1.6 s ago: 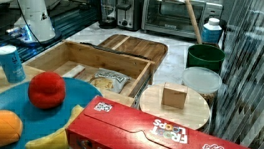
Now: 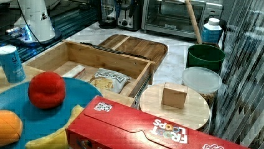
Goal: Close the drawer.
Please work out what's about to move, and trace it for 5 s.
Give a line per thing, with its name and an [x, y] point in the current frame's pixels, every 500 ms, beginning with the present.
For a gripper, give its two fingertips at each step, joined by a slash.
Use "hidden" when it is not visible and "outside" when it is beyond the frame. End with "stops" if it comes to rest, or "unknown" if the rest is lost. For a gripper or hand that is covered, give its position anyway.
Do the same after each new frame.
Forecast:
wooden drawer with black handle: [90, 72] [90, 72] [90, 72] [89, 73] [82, 78] [76, 83] [68, 89] [60, 95] [51, 102] [50, 103] [49, 104]
white chip bag: [109, 81] [109, 81] [109, 81] [108, 82] [103, 87] [97, 92] hidden hidden hidden hidden hidden
small white and red box: [73, 74] [73, 74] [73, 74] [72, 75] [66, 79] [60, 83] hidden hidden hidden hidden hidden
black robot gripper: [118, 16]/[131, 17] [122, 22]/[130, 23] [123, 32]/[127, 33] [118, 47]/[120, 48] [110, 54]/[113, 54] [103, 60]/[105, 61] [96, 66]/[99, 67] [90, 72]/[93, 73] [84, 79]/[87, 79] [87, 80]/[90, 81] [89, 82]/[91, 83]

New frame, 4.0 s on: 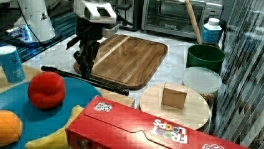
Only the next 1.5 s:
black robot gripper: [84, 79]/[87, 79] [87, 80]/[90, 81] [89, 82]/[91, 83] [88, 84]/[91, 84]

